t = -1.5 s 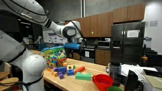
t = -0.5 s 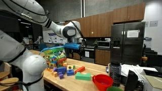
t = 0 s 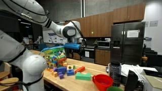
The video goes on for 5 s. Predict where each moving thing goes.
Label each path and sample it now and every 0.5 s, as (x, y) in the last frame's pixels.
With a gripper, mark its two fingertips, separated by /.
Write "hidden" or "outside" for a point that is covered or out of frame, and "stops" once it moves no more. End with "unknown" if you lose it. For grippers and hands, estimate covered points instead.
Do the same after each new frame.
gripper: (81, 60)/(73, 58) (81, 60)/(73, 58) (84, 46)/(77, 46) (79, 39)/(72, 39) (75, 42)/(68, 41) (74, 42)/(68, 41) (74, 40)/(67, 39) (70, 39)/(64, 39) (64, 40)/(58, 39) (62, 42)/(56, 41) (62, 43)/(56, 42)

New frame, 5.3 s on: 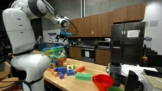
gripper: (63, 43)/(58, 42) (66, 41)/(61, 41) (62, 42)/(57, 42) (59, 44)/(53, 44) (59, 48)/(54, 49) (59, 49)/(54, 50) (60, 49)/(55, 50) (58, 50)/(54, 52) (55, 51)/(52, 52) (55, 52)/(51, 53) (53, 55)/(49, 56)

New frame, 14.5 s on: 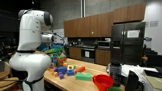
gripper: (54, 56)/(50, 58) (54, 56)/(50, 58) (53, 57)/(50, 58) (53, 57)/(52, 58) (54, 57)/(53, 57) (55, 57)/(53, 58) (56, 56)/(53, 58) (58, 55)/(55, 57) (59, 56)/(55, 57) (55, 57)/(51, 57) (51, 57)/(47, 58)

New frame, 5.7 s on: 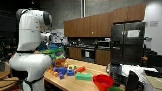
clear plastic bag of toy blocks: (53, 58) (54, 58) (54, 58) (55, 58) (56, 58) (57, 58) stops
gripper: (50, 57)/(45, 57) (52, 59)/(47, 60) (52, 59)/(48, 60) (52, 59)/(49, 60) (52, 60)/(51, 60) (53, 59)/(53, 59) (56, 58)/(54, 58) (56, 58)/(53, 58) (57, 57)/(53, 58) (59, 55)/(55, 56) (60, 53)/(57, 55)

